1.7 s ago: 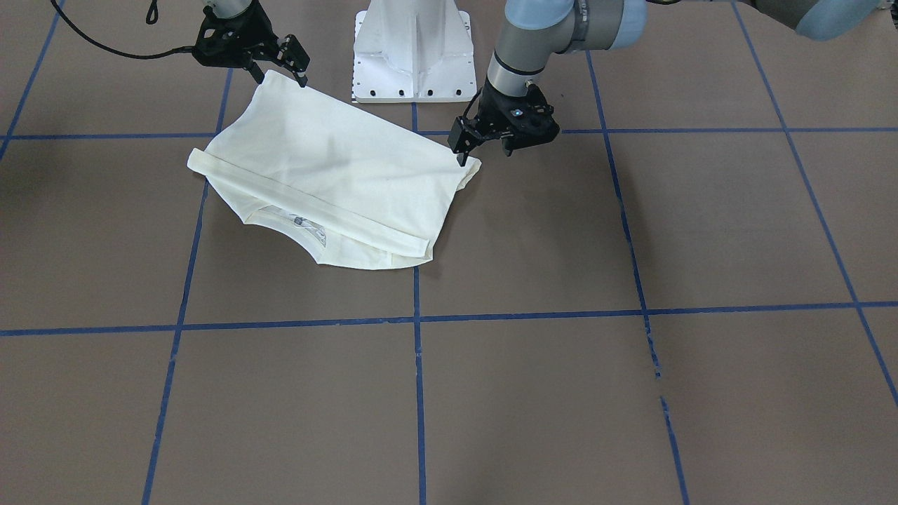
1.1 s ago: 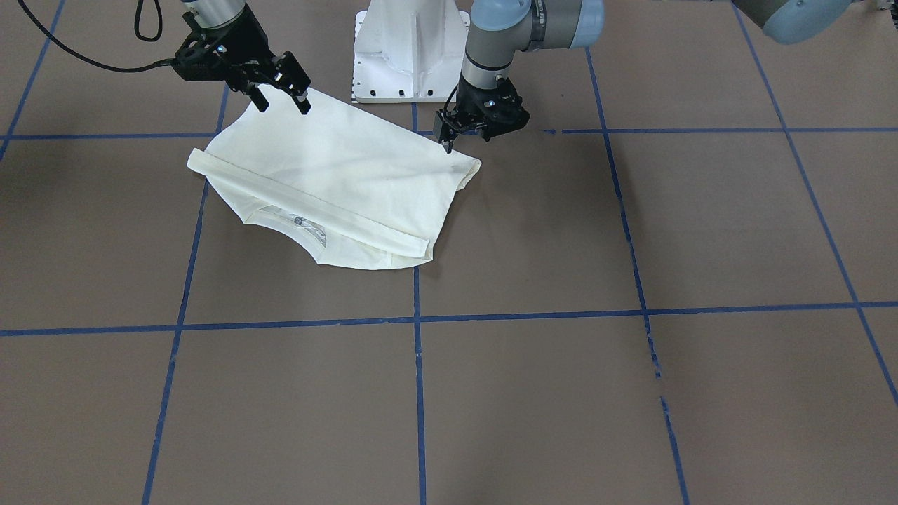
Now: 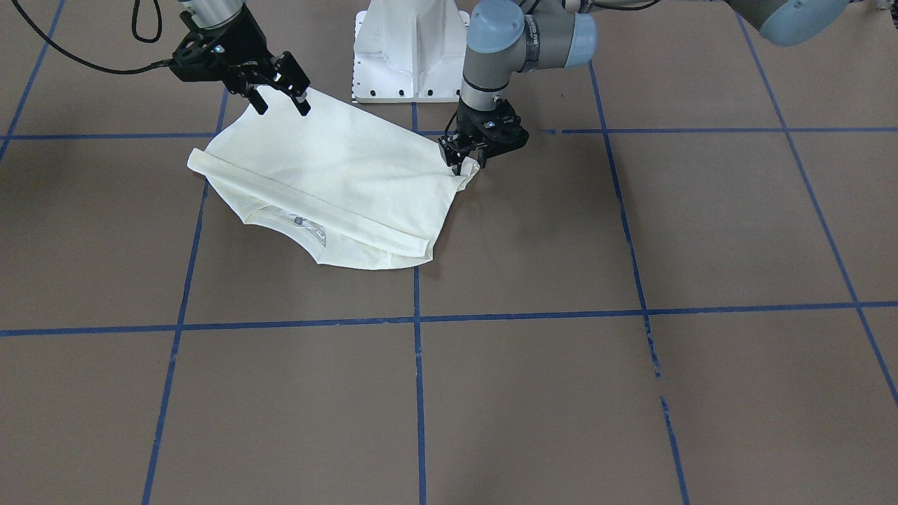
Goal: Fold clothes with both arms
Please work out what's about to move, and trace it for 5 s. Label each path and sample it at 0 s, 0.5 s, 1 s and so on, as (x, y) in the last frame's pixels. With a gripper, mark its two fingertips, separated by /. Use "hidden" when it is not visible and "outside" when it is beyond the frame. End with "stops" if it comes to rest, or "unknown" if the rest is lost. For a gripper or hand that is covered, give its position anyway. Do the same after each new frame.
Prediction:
white T-shirt: (337, 180) (356, 190) (375, 201) (395, 238) (414, 274) (417, 277) stops
robot's left gripper: (479, 169)/(457, 176) (471, 176)/(470, 177) (499, 225)/(497, 225) (518, 320)/(517, 321) (493, 382)/(491, 382) (495, 393)/(486, 396) (550, 365)/(500, 375) (565, 266)/(511, 270) (566, 208)/(513, 208) stops
robot's right gripper: (307, 114)/(268, 113) (307, 115)/(268, 114) (305, 115)/(266, 114) (305, 116)/(265, 115) (304, 123)/(264, 121) (310, 129)/(270, 128) (319, 146)/(277, 142) (357, 168)/(310, 163) (386, 174)/(339, 174) (383, 175)/(338, 175) (373, 175)/(328, 173)

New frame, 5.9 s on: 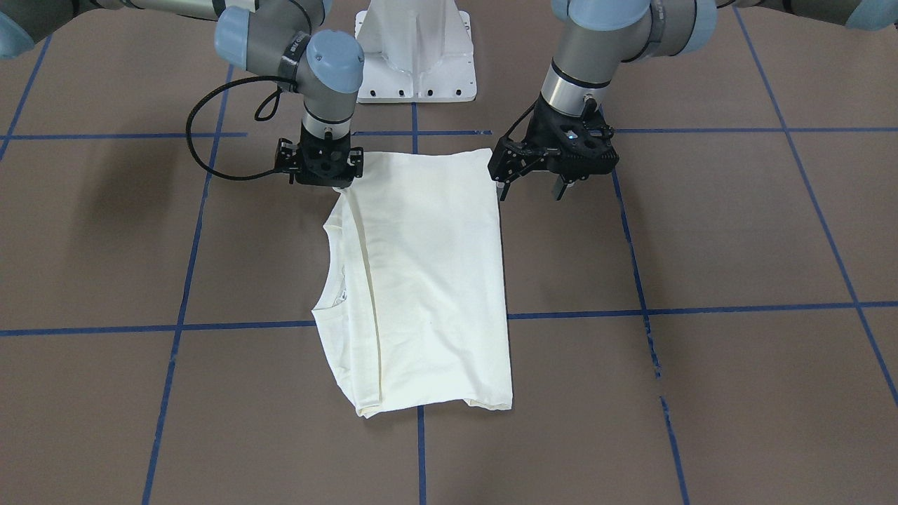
robot's left gripper: (550, 197)/(500, 197) (548, 196)/(497, 196) (542, 192)/(493, 193) (505, 163)/(467, 170) (498, 146)/(463, 158) (496, 152)/(469, 163) (492, 161)/(478, 167) (482, 158)/(481, 159) (477, 152)/(476, 152) stops
robot's right gripper: (332, 188)/(285, 184) (336, 193)/(286, 192) (361, 206)/(309, 210) (368, 180)/(317, 189) (371, 174)/(320, 183) (371, 174)/(320, 183) (370, 174)/(319, 183) (370, 173)/(319, 177) (380, 161)/(335, 153) (384, 161)/(346, 146) (382, 167)/(344, 150)

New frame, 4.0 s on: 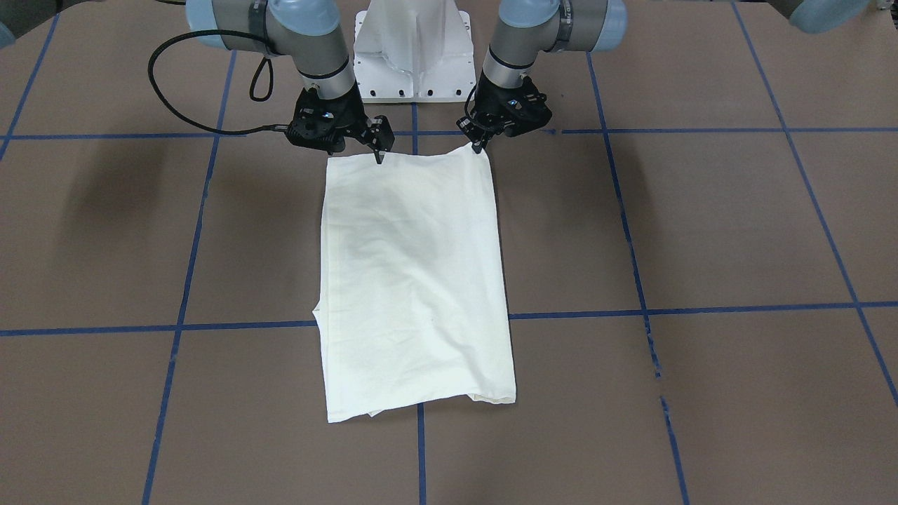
white T-shirt: (415, 281) (415, 281) (415, 281) (415, 281) (415, 281) (415, 279) (413, 277) (413, 254) (413, 226) (416, 222) (420, 224)
robot's left gripper: (477, 152)/(476, 152) (475, 151)/(474, 151) (473, 149)/(473, 149) (473, 149)/(473, 150) (473, 149)/(473, 150) (474, 150)/(473, 150) (474, 150)/(473, 151) (472, 144)/(471, 144) (465, 102)/(464, 102) (459, 53)/(458, 53) (474, 84)/(473, 84)
robot's right gripper: (379, 162)/(334, 154) (384, 161)/(345, 146) (382, 167)/(345, 150) (379, 170)/(343, 152) (377, 174)/(341, 155) (374, 173)/(346, 159) (364, 169)/(360, 167) (367, 159)/(365, 159) (373, 118)/(372, 118) (377, 91)/(375, 91) (366, 135)/(364, 135)

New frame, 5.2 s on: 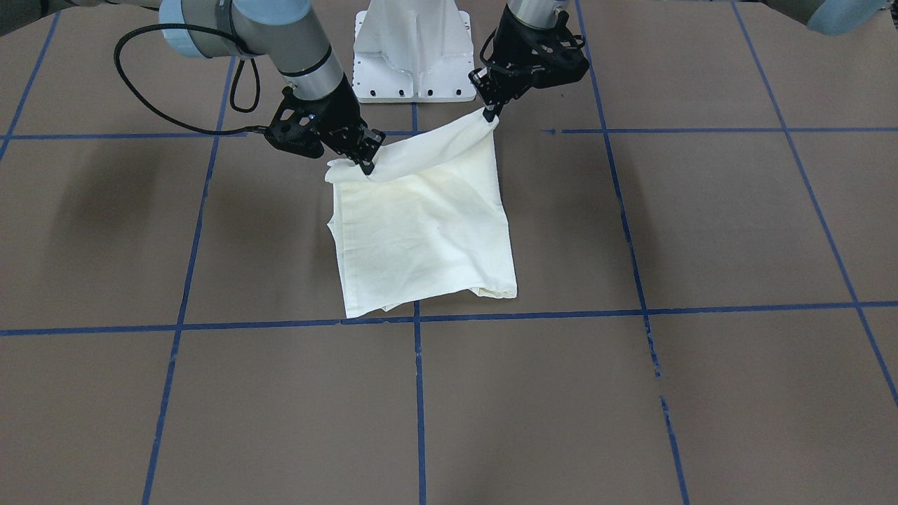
white T-shirt: (422, 224) (421, 234) (419, 244) stops
robot's left gripper: (488, 117)/(487, 118) (493, 198)/(492, 199) (503, 260)/(499, 262) (538, 293)/(501, 307) (545, 265)/(501, 268) (512, 254)/(474, 252) (484, 246)/(447, 240) (465, 209)/(430, 201) (480, 181)/(447, 171) (469, 172)/(436, 163) (473, 184)/(440, 176)
robot's right gripper: (369, 169)/(368, 169) (378, 235)/(377, 234) (385, 285)/(372, 278) (362, 323)/(319, 302) (352, 298)/(306, 280) (322, 294)/(271, 278) (300, 302)/(247, 287) (293, 305)/(239, 289) (290, 307)/(235, 291) stops

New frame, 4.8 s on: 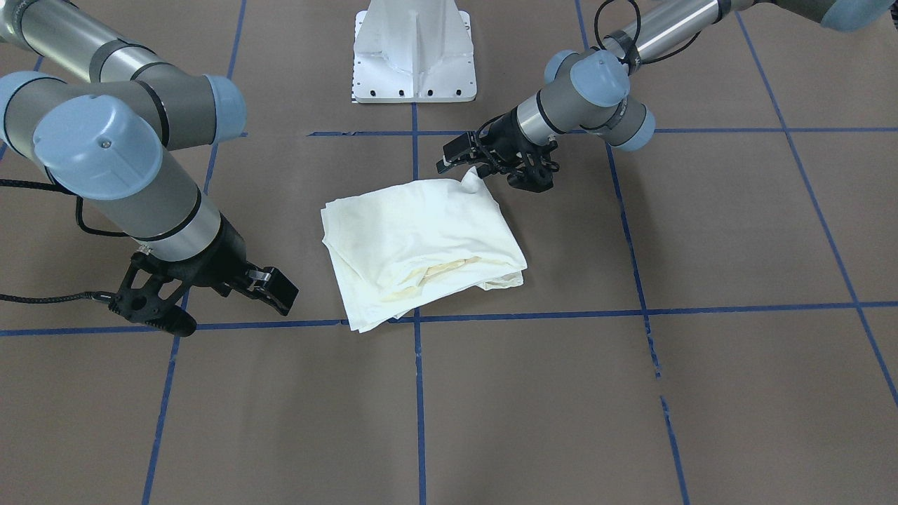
robot's left gripper: (471, 178)/(438, 170) (469, 189)/(436, 182) (455, 190)/(421, 182) (453, 175)/(420, 167) (456, 140)/(424, 128) (481, 147)/(448, 134) (613, 208)/(565, 194) (851, 258)/(779, 243) outside outside outside
robot's right gripper: (286, 309)/(232, 292) (285, 310)/(230, 293) (281, 311)/(226, 294) (275, 314)/(221, 297) (276, 313)/(221, 296) (248, 304)/(191, 292) (134, 304)/(70, 301) outside outside outside outside

